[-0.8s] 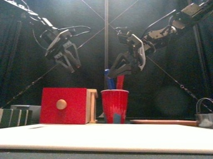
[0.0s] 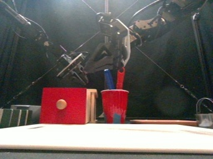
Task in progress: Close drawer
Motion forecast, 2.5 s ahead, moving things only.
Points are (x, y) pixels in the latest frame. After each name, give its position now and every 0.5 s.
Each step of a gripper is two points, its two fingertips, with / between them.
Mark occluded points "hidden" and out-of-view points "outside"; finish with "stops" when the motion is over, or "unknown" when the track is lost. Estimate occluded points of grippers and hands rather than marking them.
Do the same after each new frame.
red drawer with wooden knob: (65, 106) (65, 106) (67, 106) (69, 106) (71, 106) (73, 106)
left gripper: (85, 85)/(88, 83) (77, 97)/(80, 95) (75, 98)/(78, 96) (73, 99)/(77, 97) stops
right gripper: (86, 73)/(84, 70) (64, 94)/(61, 91) (63, 97)/(61, 95) (62, 100)/(60, 97) (59, 99)/(58, 97) (61, 99)/(59, 97)

